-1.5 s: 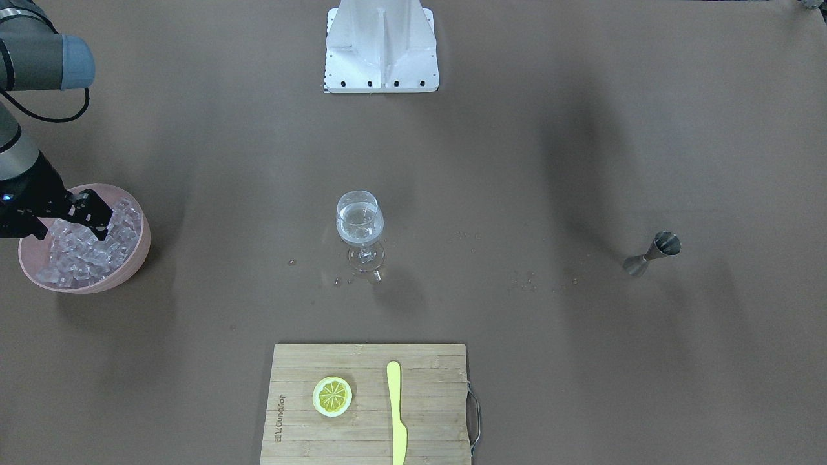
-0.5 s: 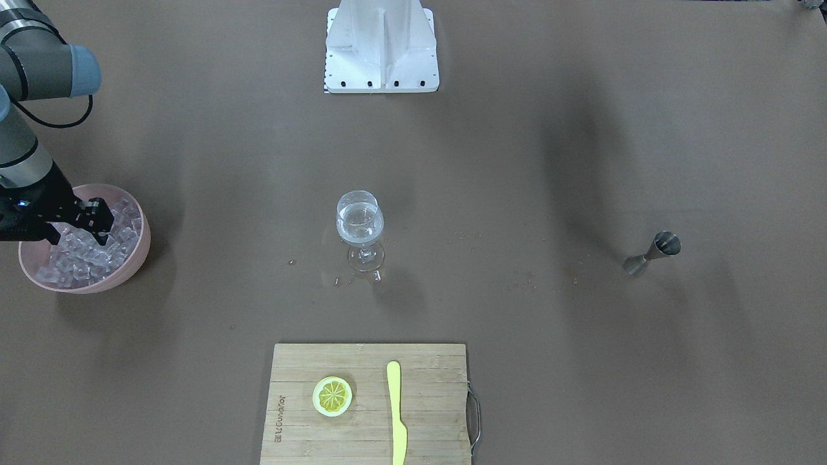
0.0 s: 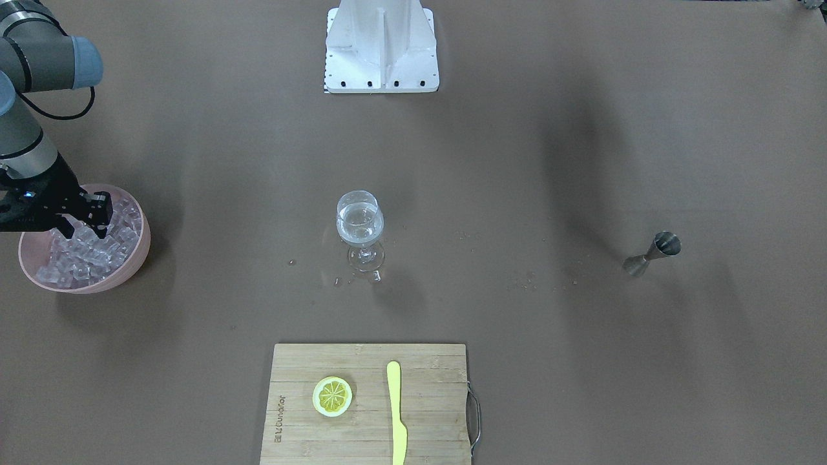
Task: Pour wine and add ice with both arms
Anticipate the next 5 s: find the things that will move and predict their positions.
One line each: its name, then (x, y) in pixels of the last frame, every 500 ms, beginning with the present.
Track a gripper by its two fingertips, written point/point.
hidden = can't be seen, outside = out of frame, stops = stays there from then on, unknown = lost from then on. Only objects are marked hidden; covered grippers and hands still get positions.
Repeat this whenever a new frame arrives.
clear ice cube: (85, 239) (122, 228) (159, 217) (214, 207) (267, 207) (318, 207) (358, 206) (357, 204) (357, 202) (358, 211) (360, 221)
robot's right gripper: (107, 234)/(70, 234) (105, 232)/(85, 232) (131, 212)/(111, 215) (223, 204)/(203, 209) (306, 202)/(286, 206) (358, 199)/(338, 200) (369, 211)/(349, 211) (365, 207)/(346, 207) (369, 203)/(349, 203) (375, 202)/(343, 201) (388, 193)/(332, 193)

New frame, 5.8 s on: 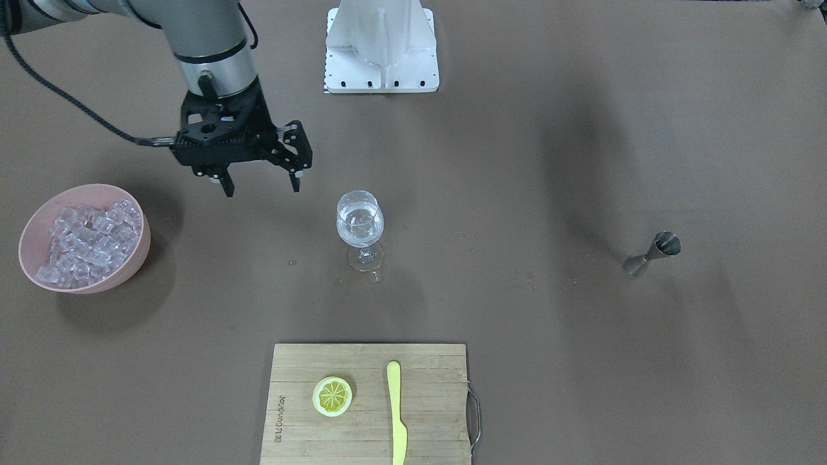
robot's right gripper: (297, 189)/(237, 194) (134, 215)/(62, 228) outside outside outside outside stops

